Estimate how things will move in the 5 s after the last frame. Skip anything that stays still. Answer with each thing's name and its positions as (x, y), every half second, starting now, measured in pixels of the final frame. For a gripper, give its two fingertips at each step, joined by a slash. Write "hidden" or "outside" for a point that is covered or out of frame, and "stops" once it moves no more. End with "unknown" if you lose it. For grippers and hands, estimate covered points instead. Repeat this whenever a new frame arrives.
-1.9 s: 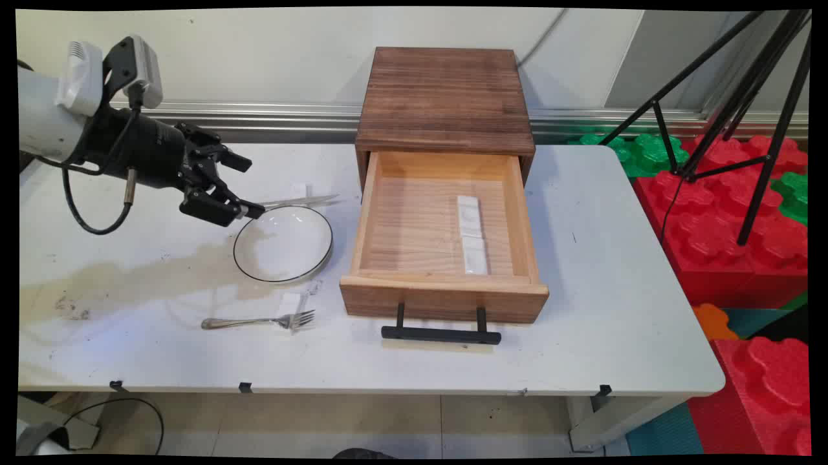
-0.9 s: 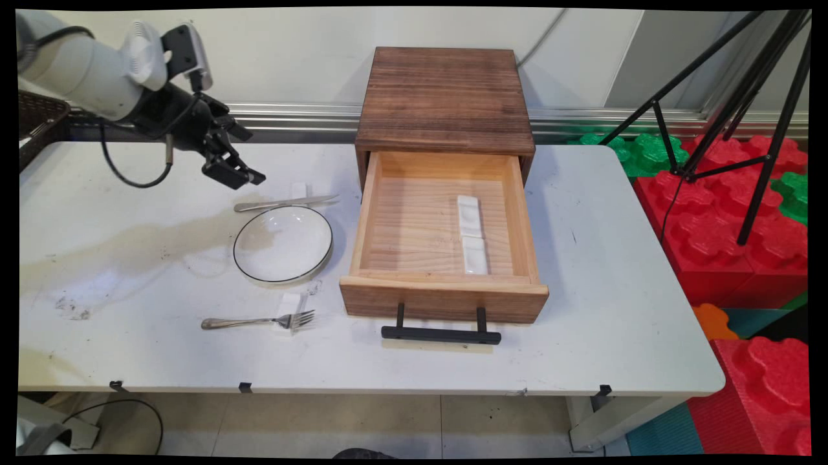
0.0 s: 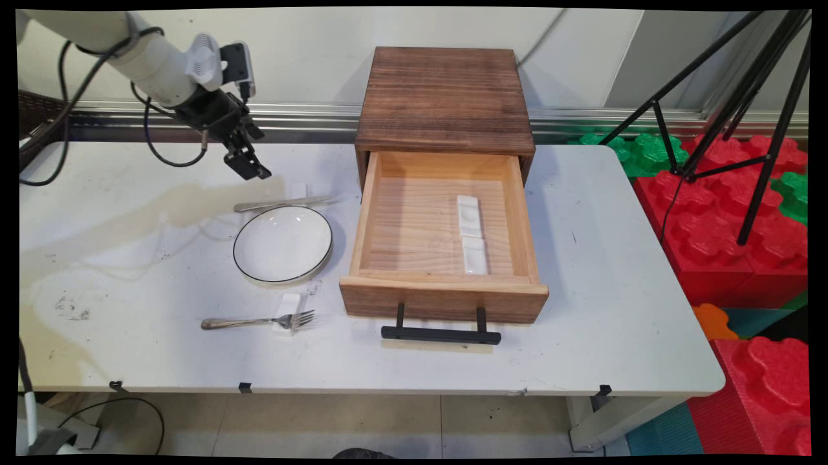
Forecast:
silver table knife: (286, 203) (286, 203) (286, 203) (286, 203) (286, 203) (286, 203) (286, 199) (286, 195) (285, 191) (274, 176) (266, 150)
black robot gripper: (269, 176)/(261, 136) (270, 184)/(268, 147) (268, 194)/(269, 158) (270, 199)/(272, 166) (272, 204)/(276, 173) (275, 207)/(279, 177) (279, 205)/(282, 186) (283, 202)/(285, 192) (282, 197)/(284, 189) (272, 182)/(274, 174) (264, 157)/(265, 148)

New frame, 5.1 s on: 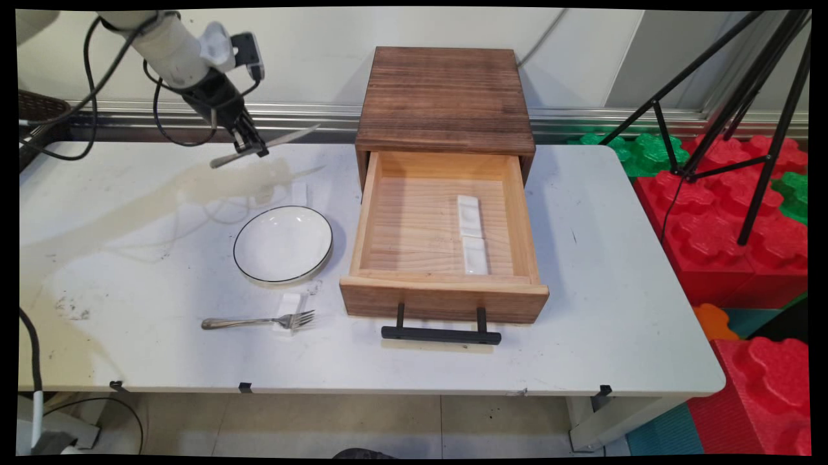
silver table knife: (265, 146) (281, 134) (317, 132) (365, 141) (421, 158) (460, 179) (465, 195) (464, 207) (462, 212) (460, 214) (452, 220)
black robot gripper: (263, 154)/(264, 145) (280, 143)/(281, 132) (314, 142)/(315, 132) (361, 153)/(362, 143) (415, 169)/(415, 160) (453, 189)/(453, 180) (461, 204)/(461, 195) (457, 216)/(457, 207) (453, 220)/(453, 212) (453, 223)/(453, 214) (453, 232)/(452, 206)

